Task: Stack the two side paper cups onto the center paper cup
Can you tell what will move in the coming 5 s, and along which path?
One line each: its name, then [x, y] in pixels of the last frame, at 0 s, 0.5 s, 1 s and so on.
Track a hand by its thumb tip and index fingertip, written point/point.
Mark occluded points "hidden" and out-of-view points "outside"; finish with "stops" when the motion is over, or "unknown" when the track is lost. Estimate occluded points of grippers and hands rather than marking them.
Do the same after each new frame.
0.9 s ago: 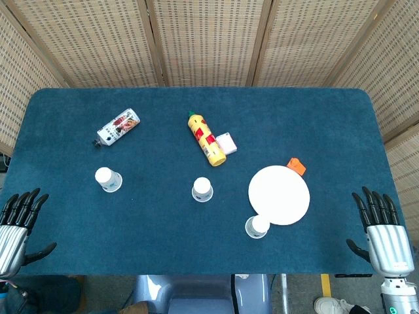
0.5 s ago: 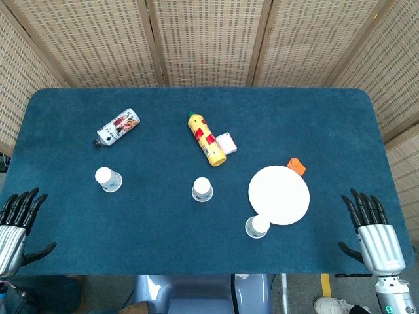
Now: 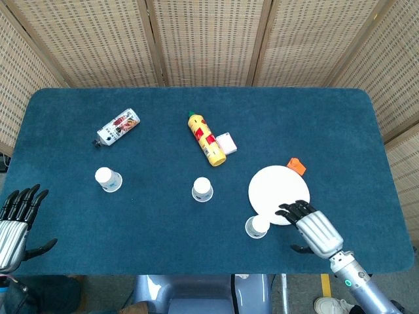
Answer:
white paper cup: [257, 226] [257, 226] [252, 224] [239, 204] [217, 186] [205, 183] [203, 187] stops
left robot hand: [56, 240]/[48, 190] [58, 237]/[49, 187] [57, 236]/[49, 187] [57, 234]/[47, 184] [56, 232]/[47, 182] [56, 231]/[47, 181] [55, 230]/[46, 180] [56, 229]/[46, 179] [60, 221]/[55, 172] [77, 201]/[86, 157] [95, 190]/[110, 152]
right robot hand: [291, 246]/[276, 213] [270, 241]/[255, 211] [260, 235]/[250, 212] [244, 213]/[238, 192] [221, 194]/[215, 172] [208, 190]/[202, 167] [206, 193]/[197, 156] [228, 192]/[211, 148] [278, 206]/[263, 164] [316, 229]/[309, 186] [325, 228]/[322, 184]

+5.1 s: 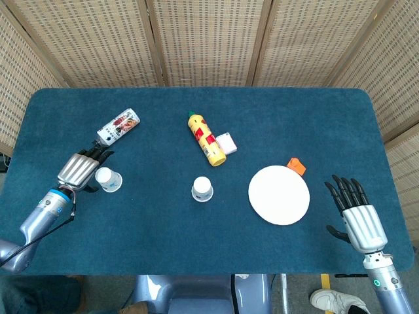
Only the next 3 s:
white paper cup: [109, 179] [107, 181] [115, 175] [162, 178] [187, 181] [202, 183] [202, 185]
left robot hand: [98, 189]/[113, 152] [99, 189]/[109, 164] [105, 184]/[113, 161] [149, 187]/[165, 162] [177, 187]/[195, 164] [191, 188]/[209, 166] [193, 190]/[213, 166]
right robot hand: [327, 227]/[325, 183] [329, 225]/[329, 181] [329, 226]/[329, 181] [335, 225]/[335, 181] [338, 226]/[338, 181] stops

